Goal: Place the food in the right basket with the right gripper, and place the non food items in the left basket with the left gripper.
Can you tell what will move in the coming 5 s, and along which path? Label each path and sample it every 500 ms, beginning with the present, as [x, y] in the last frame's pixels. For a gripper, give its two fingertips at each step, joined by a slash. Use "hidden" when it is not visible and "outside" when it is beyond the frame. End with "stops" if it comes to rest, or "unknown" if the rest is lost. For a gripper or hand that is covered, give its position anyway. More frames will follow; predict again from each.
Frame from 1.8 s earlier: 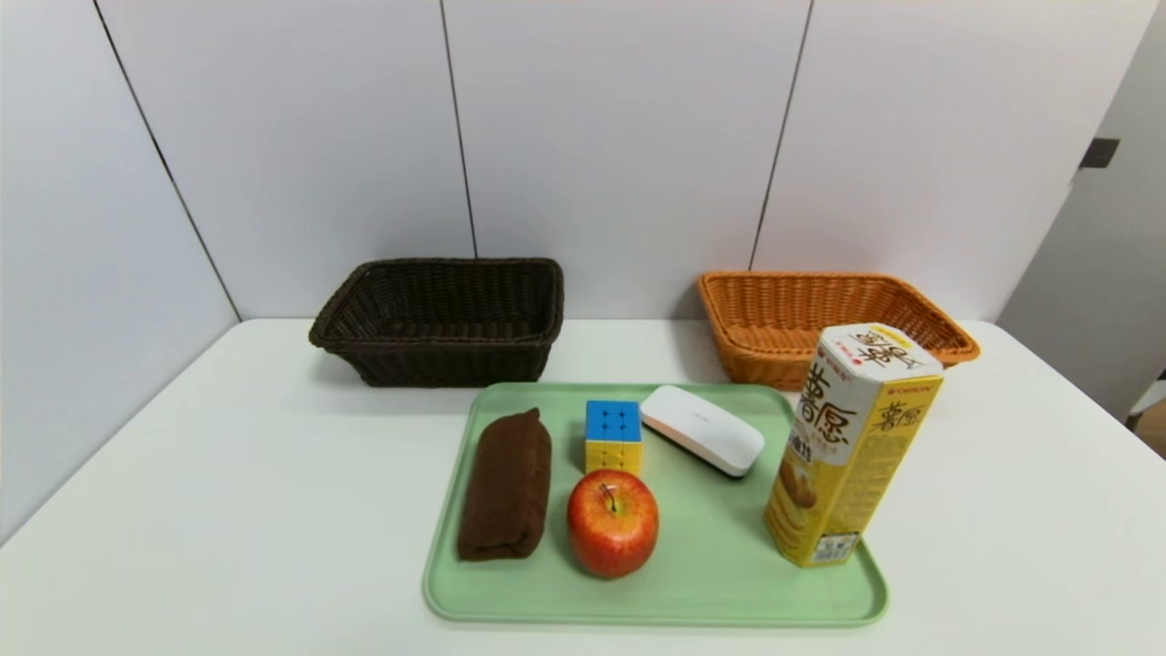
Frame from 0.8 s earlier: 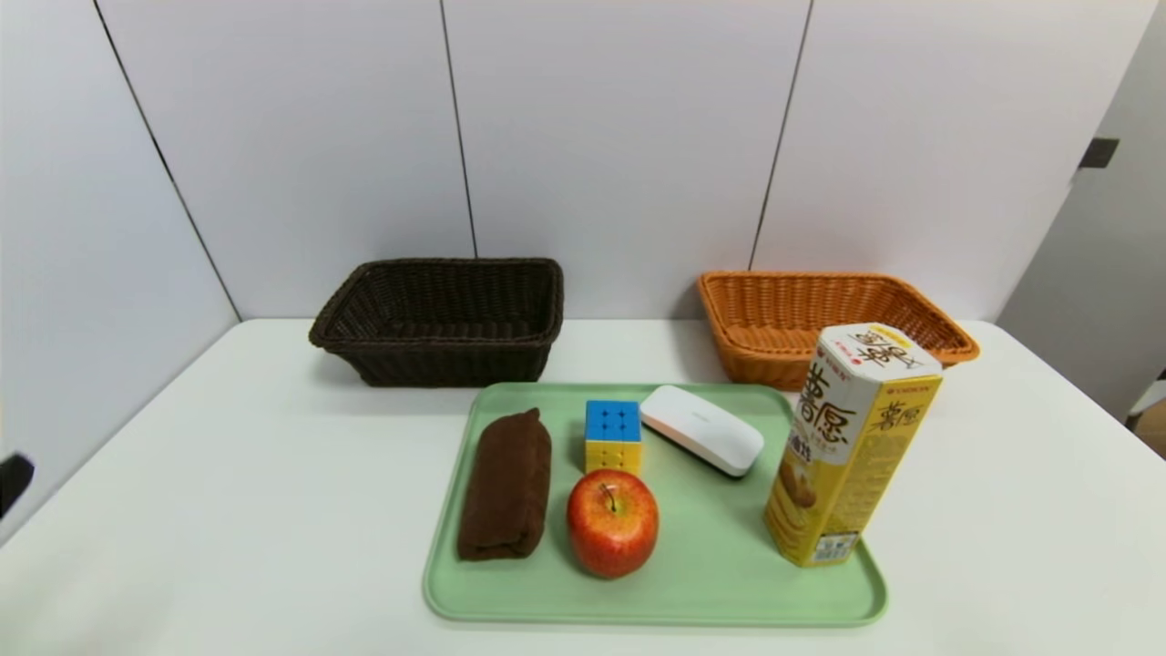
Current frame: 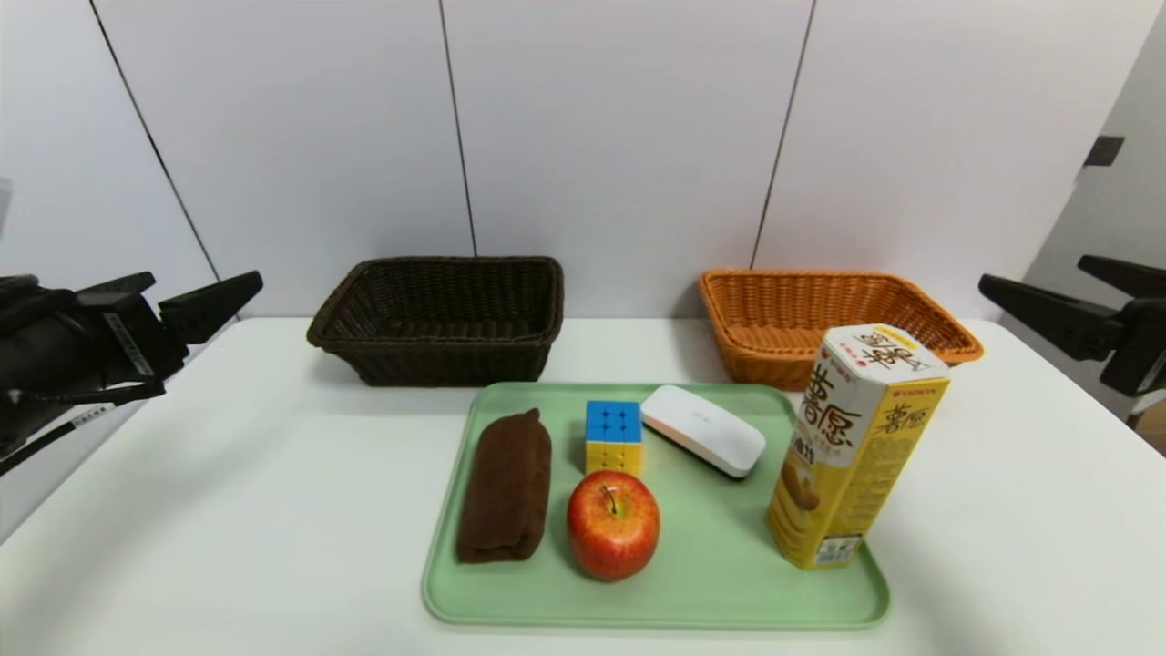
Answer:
yellow potato chip box: [851, 445] [851, 445] [851, 445] [851, 445] [851, 445] [851, 445] [851, 445] [851, 445] [854, 445] [861, 431] [957, 240]
robot's left gripper: [156, 284]/[253, 279] [172, 303]/[268, 298] [175, 308]/[269, 303] [171, 319]/[266, 315] [164, 337]/[261, 333] [160, 337]/[258, 334] [161, 347]/[259, 345] [159, 362]/[257, 359] [159, 363]/[257, 359] stops
robot's right gripper: [991, 284]/[1085, 266] [985, 325]/[1077, 301] [1044, 593]/[1100, 501] outside/[1066, 555] [939, 538]/[996, 452] [892, 544]/[950, 456] [846, 492]/[913, 425] [812, 448]/[884, 398] [806, 438]/[862, 402] [821, 432]/[855, 408] [903, 242]/[942, 230]

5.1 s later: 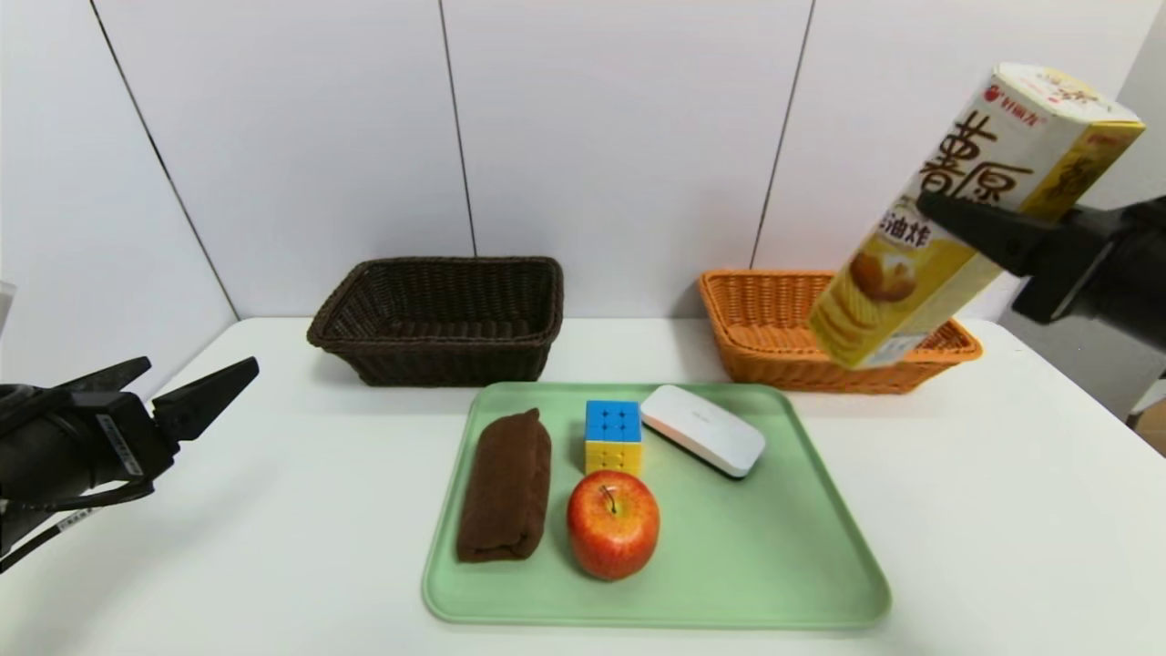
yellow potato chip box: [971, 213] [918, 190] [890, 225] [882, 268] stops
robot's left gripper: [153, 370]/[251, 366] [150, 367]/[249, 363] [148, 358]/[245, 350] [149, 358]/[246, 350] [151, 361]/[247, 352] [150, 359]/[246, 350] [150, 363]/[247, 355] [126, 353]/[227, 347] [122, 354]/[223, 349] [124, 362]/[224, 357] [121, 364]/[222, 359]
robot's right gripper: [921, 215]/[961, 206] [908, 145]/[950, 141] [864, 227]/[899, 224] [858, 267]/[891, 264] [854, 267]/[907, 263] [869, 280]/[938, 275] [852, 289]/[931, 275] [763, 386]/[837, 351] [681, 429]/[749, 390] [678, 451]/[740, 409] [689, 452]/[749, 410]

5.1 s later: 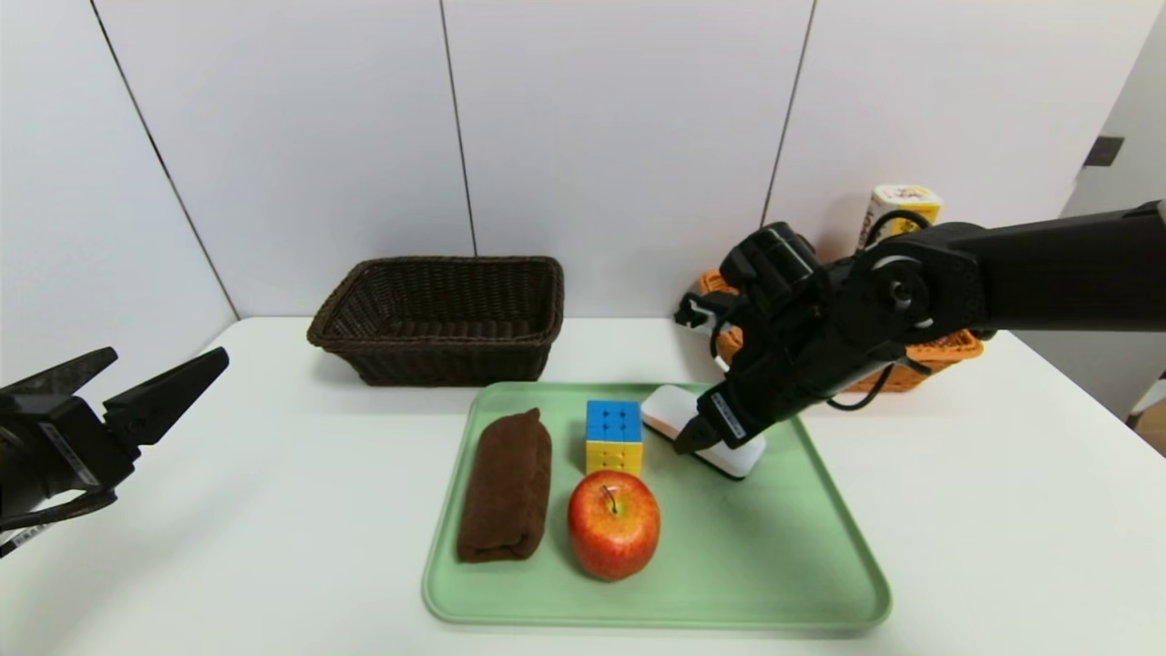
white power bank: [701, 430] [701, 430] [701, 430] [704, 432] [652, 365] [586, 282] [526, 212] [511, 232] hidden hidden hidden
robot's left gripper: [119, 362]/[221, 357] [114, 354]/[216, 349] [114, 356]/[216, 351] [113, 356]/[215, 351] [117, 359]/[219, 354] [124, 360]/[225, 354] [133, 369]/[232, 363] [140, 374]/[239, 368] stops
robot's right gripper: [686, 449]/[745, 408] [679, 452]/[735, 412] [674, 452]/[730, 411] [683, 442]/[714, 418] [655, 373]/[690, 345] [577, 223]/[619, 200] [505, 215]/[545, 195] [492, 230]/[531, 211] [484, 256]/[522, 236] [481, 272]/[529, 246] [482, 252]/[542, 220]

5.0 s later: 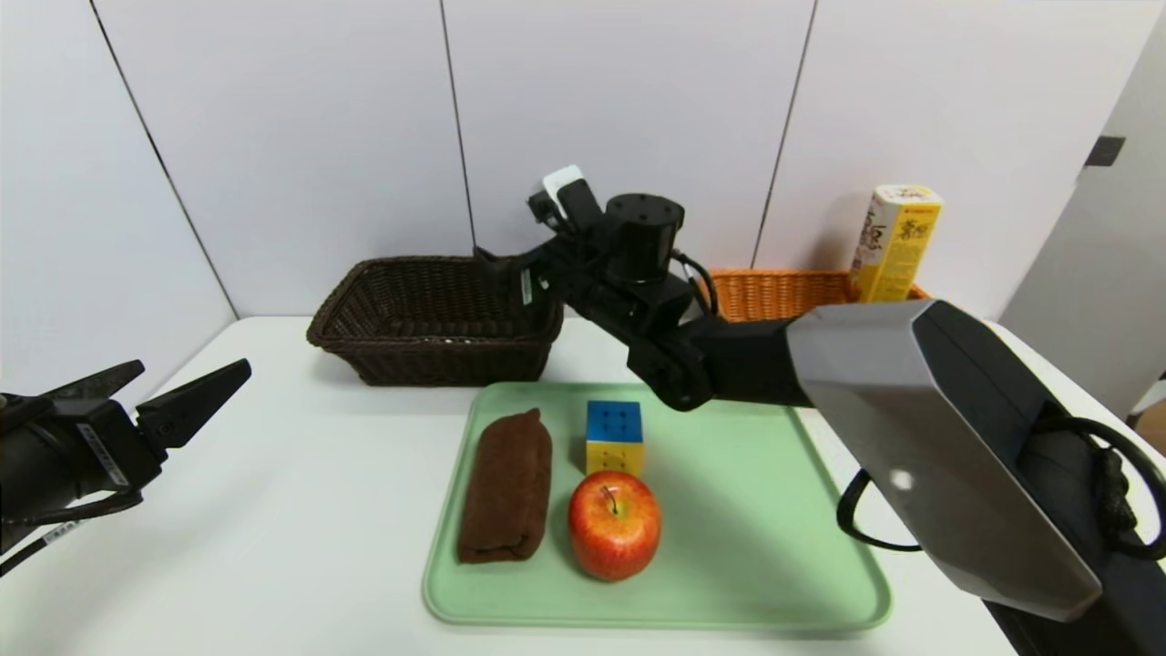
red apple: [612, 525] [612, 525] [612, 525] [612, 525] [612, 525] [612, 525] [612, 525] [620, 510] [644, 468] [668, 425] [749, 327]
robot's left gripper: [145, 373]/[243, 368] [145, 372]/[242, 366] [145, 374]/[242, 369] [145, 385]/[243, 382] [147, 394]/[247, 396] [146, 399]/[246, 401] [144, 403]/[245, 405] [140, 403]/[241, 406] [137, 400]/[239, 403] stops
robot's right gripper: [482, 252]/[542, 220] [553, 193]/[628, 162] [612, 386]/[700, 347] [626, 459]/[724, 419] [598, 503]/[707, 469] [588, 524]/[697, 487] [575, 542]/[679, 504] [566, 553]/[664, 516] [582, 555]/[650, 527] [584, 525]/[656, 495] [725, 328]/[795, 314]

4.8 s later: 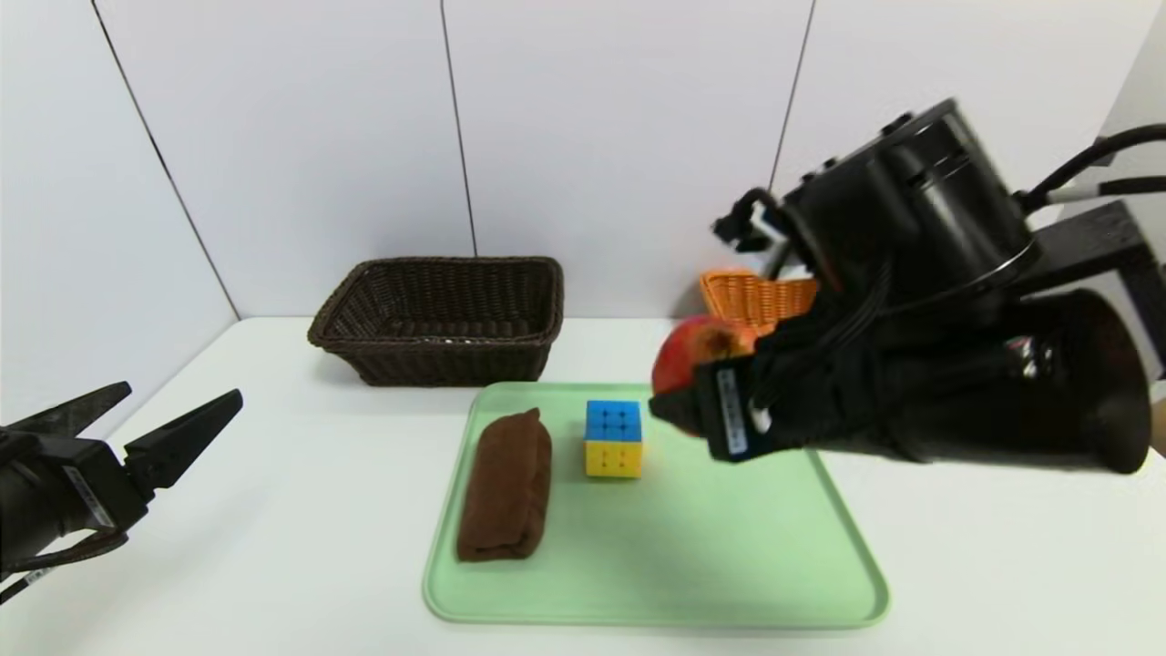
red apple: [707, 374] [813, 258] [809, 252] [788, 282] [781, 307] [777, 319] stops
robot's left gripper: [134, 396]/[236, 398] [132, 399]/[235, 402] [129, 402]/[231, 405] [127, 412]/[231, 416] [127, 412]/[230, 416] [127, 412]/[230, 415] [121, 410]/[225, 413] [120, 403]/[224, 406] [154, 394]/[253, 401] [259, 318]/[355, 328] [380, 364]/[486, 364]
robot's right gripper: [651, 426]/[725, 405] [798, 263]/[861, 248] [779, 276]/[833, 265] [768, 296]/[818, 286] [765, 323]/[812, 316] [762, 332]/[810, 325] [755, 324]/[816, 317] [787, 286]/[863, 280] [880, 343]/[977, 330] [983, 385]/[1100, 366] [995, 414]/[1114, 389]

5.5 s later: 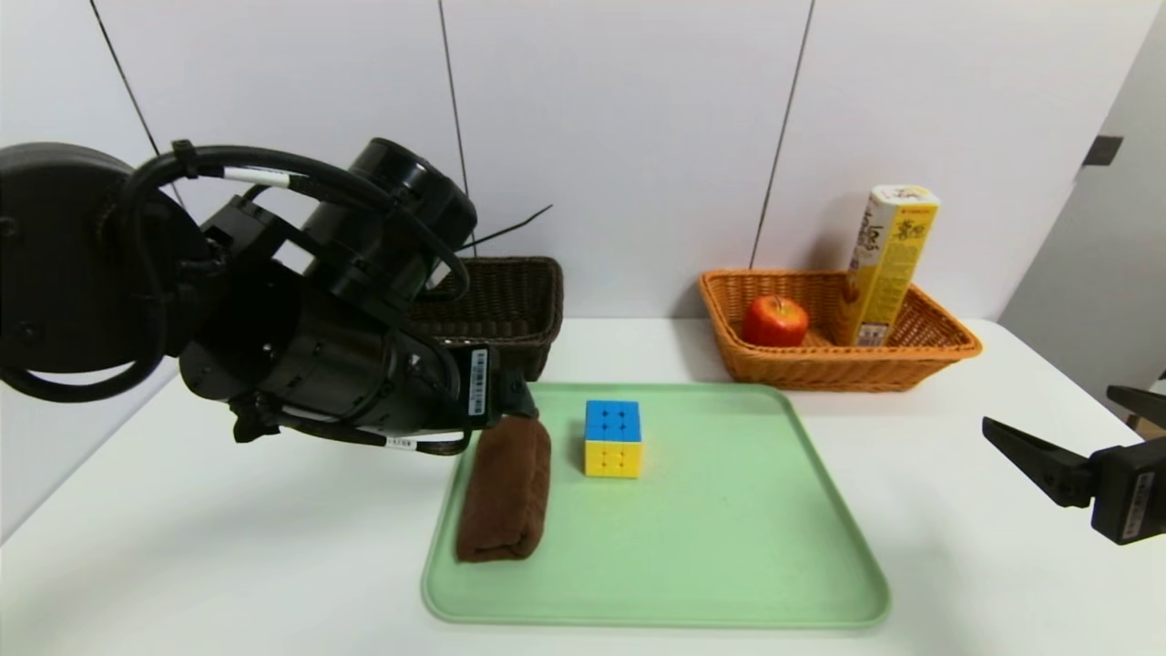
rolled brown towel: [505, 487] [505, 487] [505, 487] [490, 453] [445, 351] [400, 249] [376, 200] [382, 230] [388, 260] [391, 279] [392, 288]
robot's left gripper: [420, 420]/[526, 409] [447, 454]/[548, 451] [474, 465]/[568, 461] [469, 462]/[560, 459] [491, 462]/[533, 461] [471, 332]/[486, 332] [327, 129]/[342, 128] [368, 198]/[380, 198] [389, 246]/[400, 247] [389, 269]/[401, 269] [376, 273]/[407, 275]

